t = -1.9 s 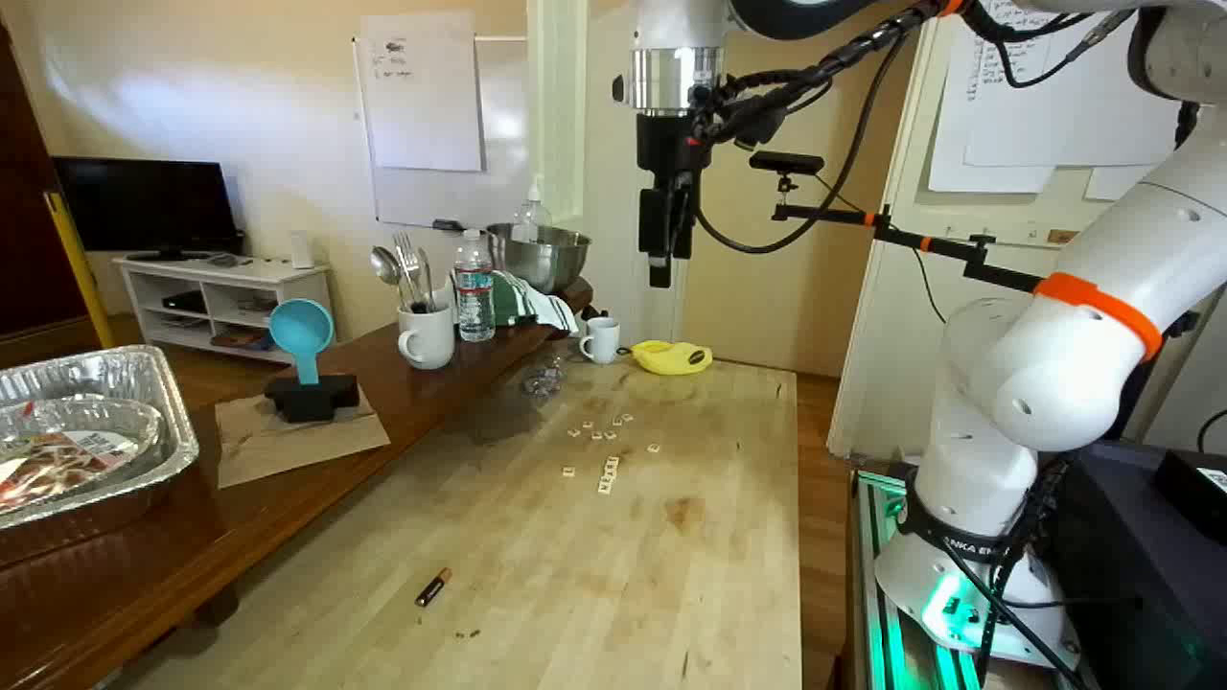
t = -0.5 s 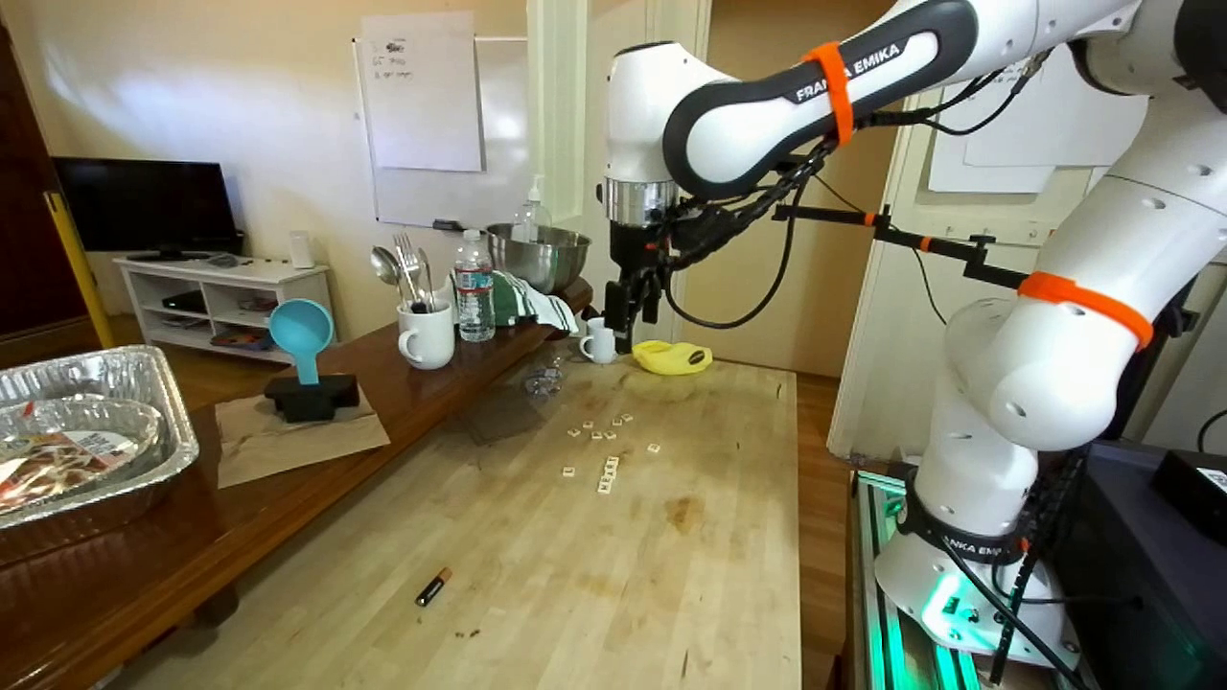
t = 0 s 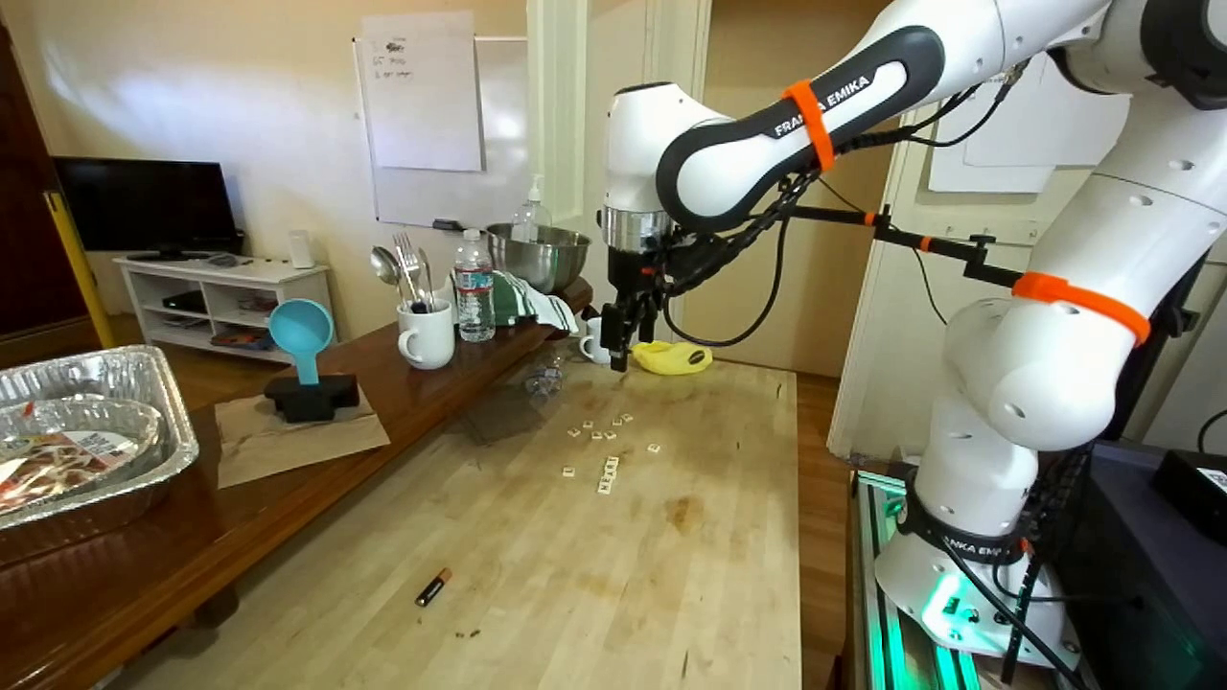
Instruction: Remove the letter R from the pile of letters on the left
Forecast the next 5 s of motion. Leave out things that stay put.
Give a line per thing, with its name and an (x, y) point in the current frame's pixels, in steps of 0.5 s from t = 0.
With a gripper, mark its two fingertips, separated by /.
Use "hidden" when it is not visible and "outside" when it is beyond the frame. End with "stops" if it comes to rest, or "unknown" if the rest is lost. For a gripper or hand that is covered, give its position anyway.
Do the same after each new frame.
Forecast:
white letter tile: (610, 470) (610, 470) (610, 470) (610, 470) (610, 470) (610, 470) (610, 470) (607, 470) (604, 470) (591, 462) (594, 445)
gripper: (645, 341)/(621, 368) (639, 356)/(621, 384) (640, 393)/(626, 417) (642, 412)/(626, 437) (642, 417)/(630, 441) (629, 445)/(626, 453) (619, 457)/(619, 457) (615, 463)/(615, 463) (607, 463)/(607, 463) (593, 460)/(593, 460) (597, 442)/(597, 442)

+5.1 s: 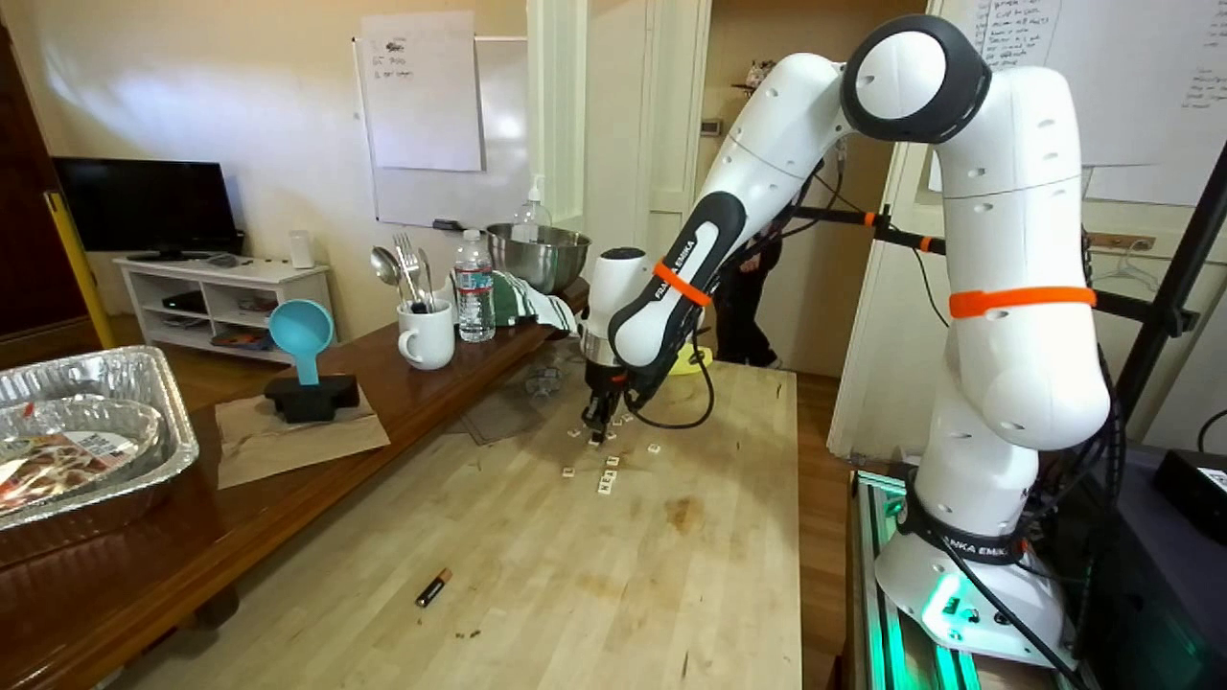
gripper: (599, 439)/(599, 439) (607, 429)/(606, 429) (604, 438)/(604, 438) (608, 454)/(608, 454) (609, 456)/(608, 457) (608, 457)/(608, 458) (606, 460)/(606, 460) (604, 457)/(604, 457) (596, 449)/(595, 450) (583, 454)/(583, 455) (571, 462)/(571, 462)

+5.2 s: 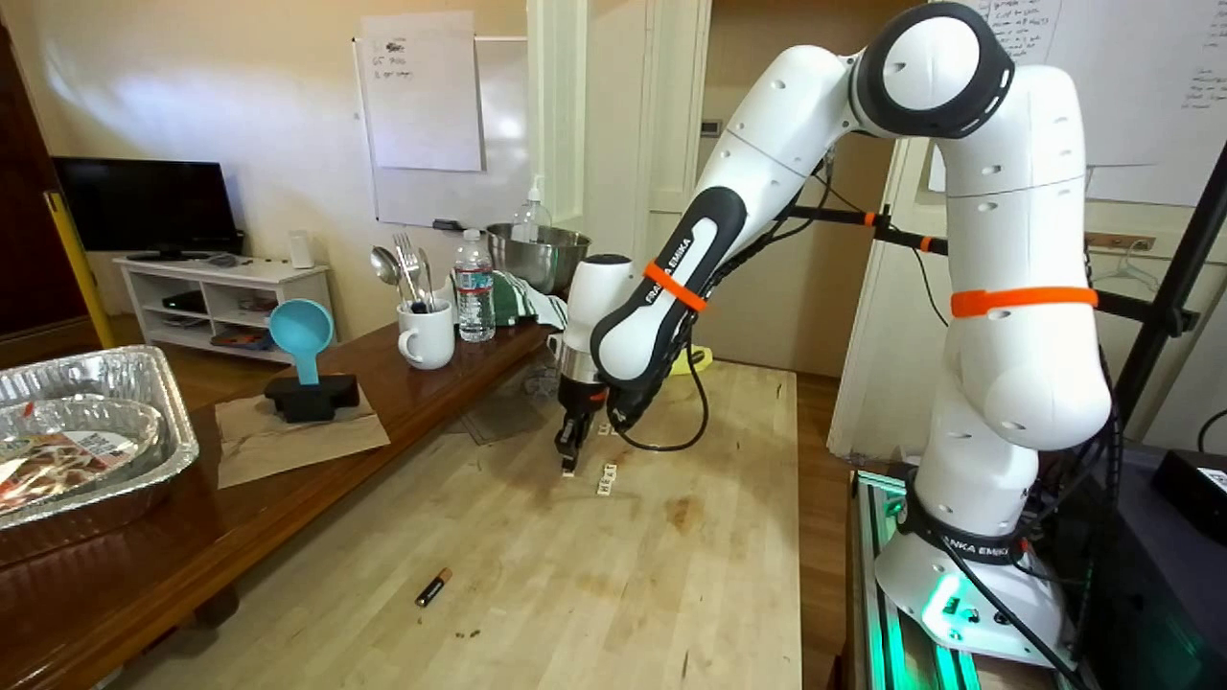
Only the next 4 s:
white letter tile: (567, 471) (575, 460) (601, 435) (617, 424) stops
gripper: (569, 466)/(569, 466) (574, 458)/(574, 458) (610, 427)/(609, 427) (618, 418)/(617, 419) (602, 434)/(599, 438) (597, 452)/(583, 473) (598, 442)/(580, 471) stops

